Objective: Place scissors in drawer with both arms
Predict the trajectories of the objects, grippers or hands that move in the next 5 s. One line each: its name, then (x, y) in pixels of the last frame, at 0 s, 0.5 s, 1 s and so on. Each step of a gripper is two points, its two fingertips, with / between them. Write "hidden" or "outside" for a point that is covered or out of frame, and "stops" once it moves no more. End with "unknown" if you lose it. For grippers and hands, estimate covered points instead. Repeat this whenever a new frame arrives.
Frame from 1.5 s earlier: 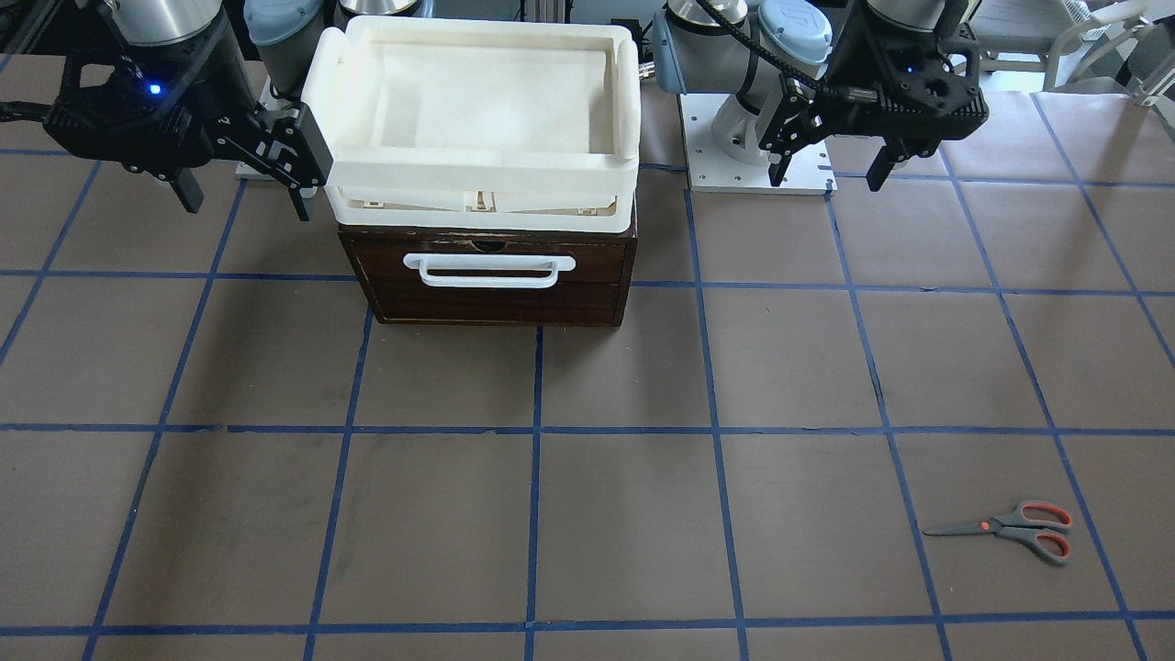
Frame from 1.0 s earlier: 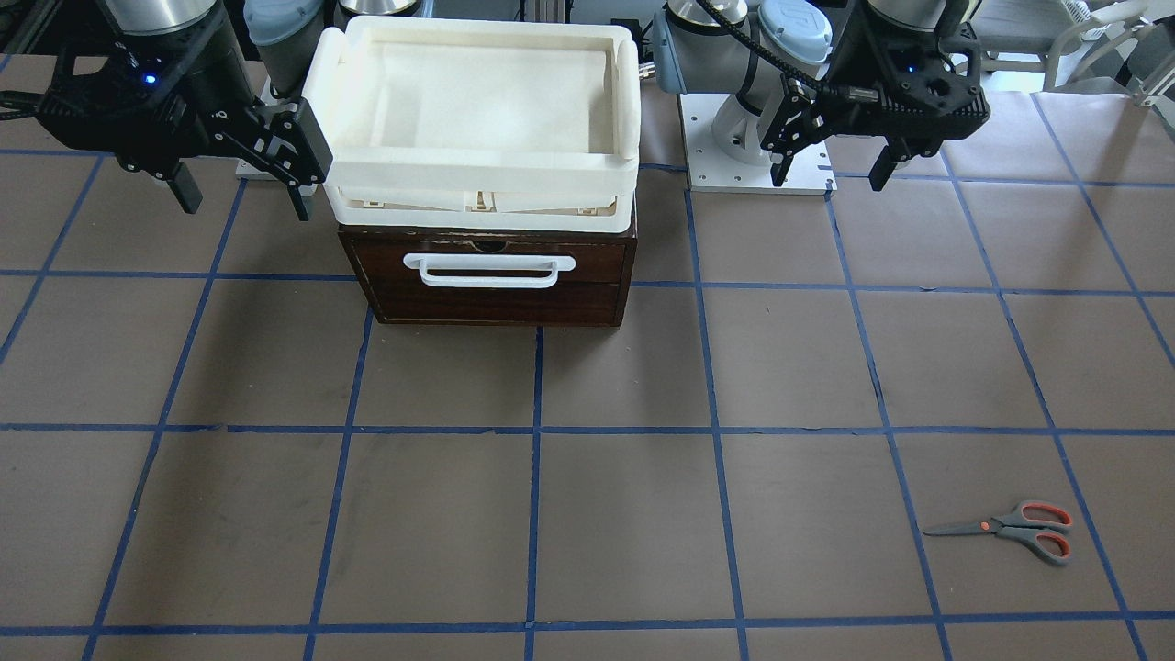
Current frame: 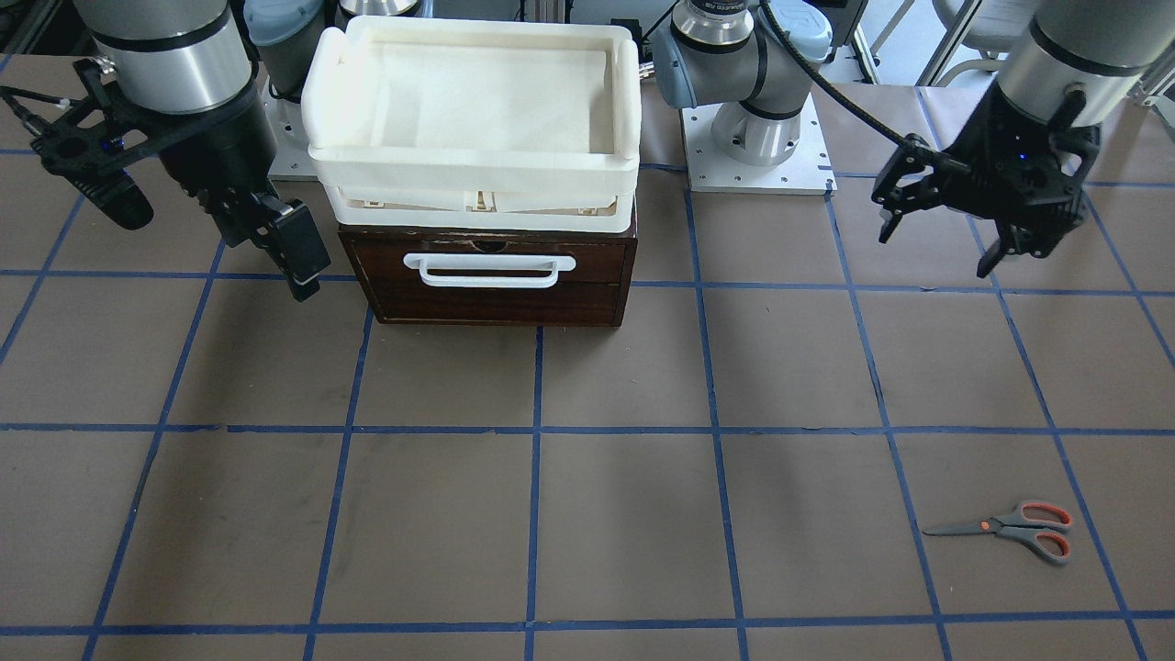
robot's left gripper: (968, 271)/(880, 240) (1012, 404)/(951, 340) (1005, 503)/(980, 431) (1035, 544)/(1022, 480) (1020, 548)/(1010, 488) (1010, 552)/(998, 495) (1004, 554)/(990, 497) (1005, 550)/(994, 507) (1009, 541)/(1003, 517) (1025, 541)/(1018, 517) (1026, 536)/(1017, 511)
robot's right gripper: (305, 292)/(241, 240) (384, 325)/(356, 255) (452, 337)/(440, 264) (487, 345)/(477, 274) (490, 341)/(481, 271) stops

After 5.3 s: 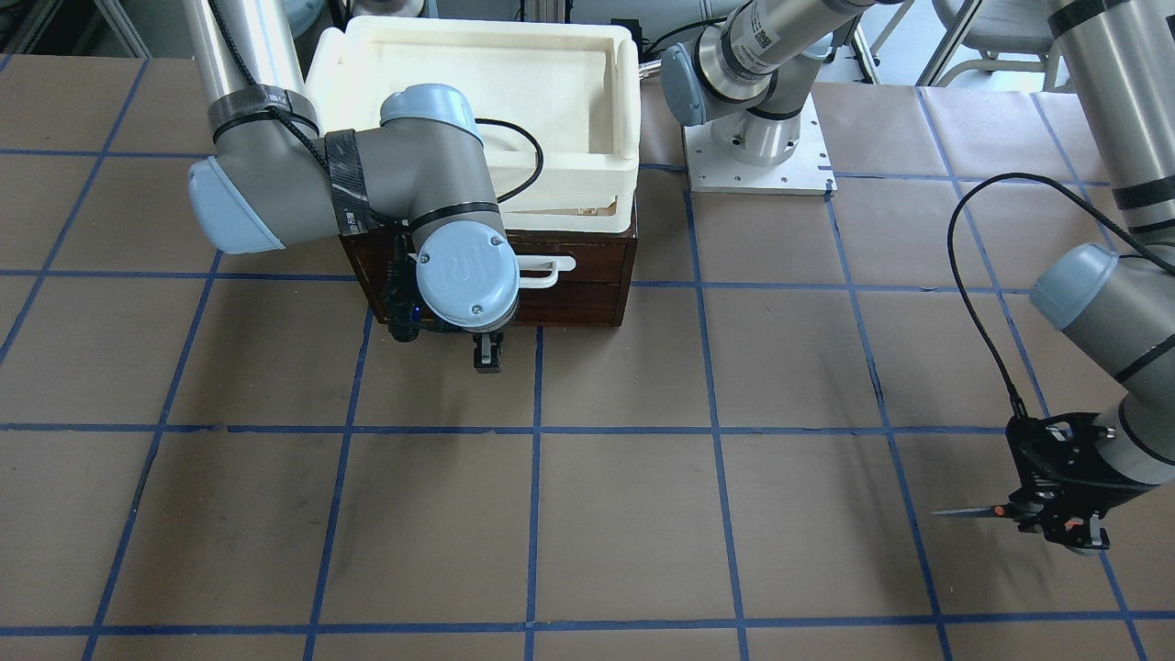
orange-and-grey scissors: (1030, 516) (1018, 509) (990, 501) (960, 493) (929, 485) (905, 470) (888, 460) (874, 453) (862, 448) (853, 445) (841, 439)
wooden drawer with white handle: (488, 270) (488, 270) (488, 274) (487, 279) (487, 284) (487, 290) (486, 295) (485, 299) (484, 304) (482, 310) (481, 314)
robot's left gripper: (1021, 529)/(1012, 503) (1012, 522)/(1003, 496) (985, 513)/(977, 487) (966, 506)/(959, 479) (927, 496)/(922, 469) (900, 482)/(893, 454) (874, 471)/(866, 443) (865, 464)/(858, 436) (859, 461)/(852, 433) (842, 458)/(835, 431) (832, 454)/(825, 427)
robot's right gripper: (488, 341)/(489, 273) (489, 343)/(489, 276) (496, 369)/(493, 301) (496, 382)/(489, 313) (492, 391)/(482, 321) (495, 411)/(485, 340) (493, 423)/(483, 351) (490, 431)/(480, 359) (489, 442)/(479, 369) (482, 449)/(473, 376) (483, 462)/(474, 387)

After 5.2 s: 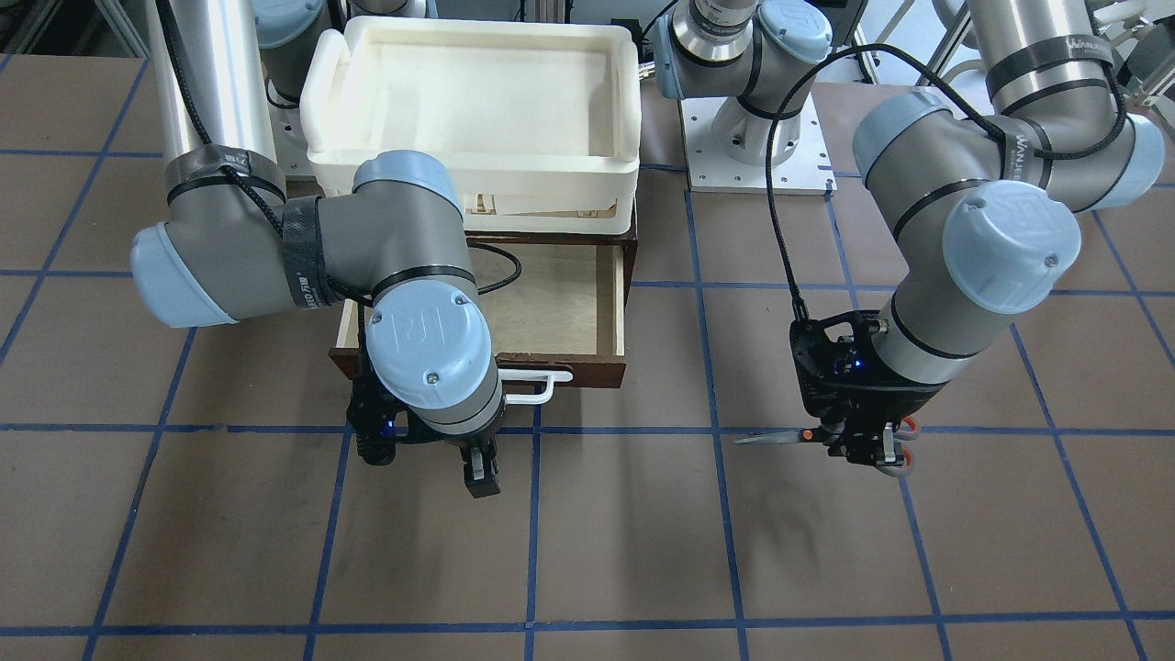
orange-and-grey scissors: (837, 437) (839, 430) (840, 422) (829, 415) (814, 409) (793, 399) (756, 380) (719, 361) (670, 342) (605, 324) (540, 306)
robot's left gripper: (832, 451)/(826, 424) (845, 442)/(839, 415) (836, 436)/(830, 409) (796, 422)/(791, 394) (790, 418)/(785, 391) (790, 416)/(786, 389) (781, 411)/(774, 384) (747, 389)/(741, 362) (636, 342)/(632, 317) (563, 316)/(559, 292) (532, 315)/(529, 291)
robot's right gripper: (484, 466)/(474, 391) (481, 472)/(471, 396) (478, 477)/(467, 402) (478, 488)/(466, 412) (479, 492)/(466, 416) (469, 465)/(455, 387) (424, 416)/(376, 347) (308, 355)/(226, 311) (227, 269)/(129, 236) (220, 260)/(117, 236) (216, 262)/(113, 239)

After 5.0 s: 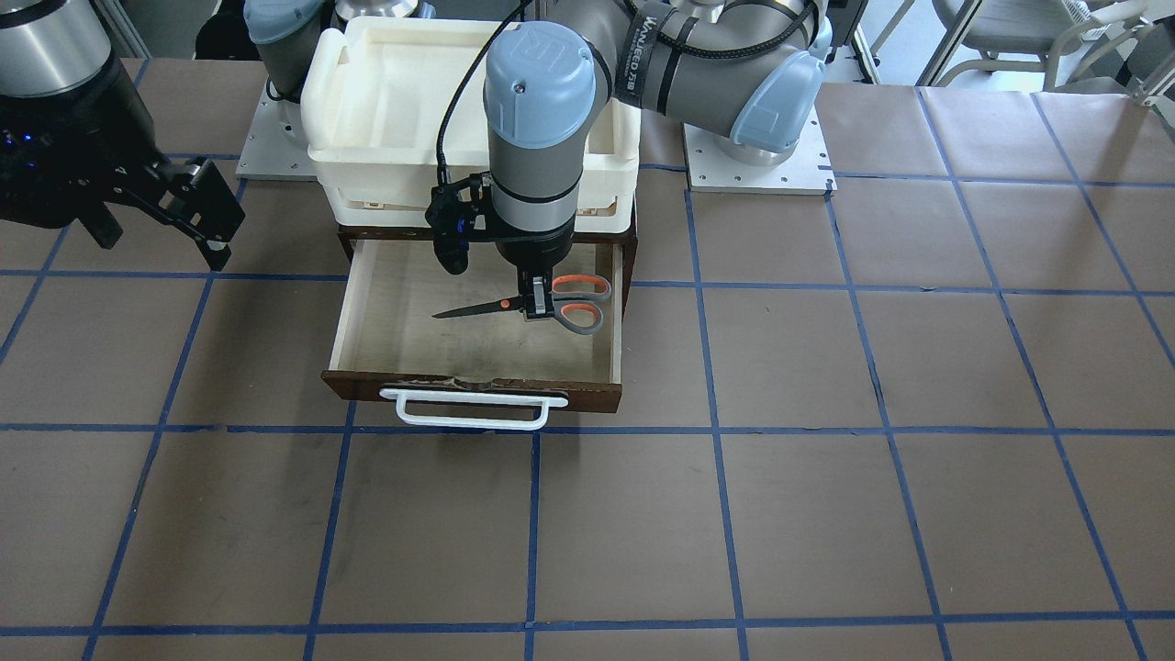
orange-and-grey scissors: (536, 305) (525, 315) (513, 318) (503, 319) (494, 319) stops
robot's left gripper: (531, 315)/(528, 291) (522, 324)/(519, 300) (511, 332)/(508, 309) (506, 333)/(503, 311) (475, 323)/(472, 297) (472, 329)/(469, 295) (480, 343)/(474, 307) (597, 350)/(575, 308) (753, 349)/(710, 305) (845, 306)/(760, 269) (855, 253)/(765, 246)
robot's right gripper: (216, 262)/(113, 239) (223, 259)/(119, 239) (242, 246)/(134, 239) (257, 241)/(152, 237) (259, 241)/(154, 238) (260, 243)/(155, 240) (263, 242)/(159, 239) (280, 236)/(176, 233) stops

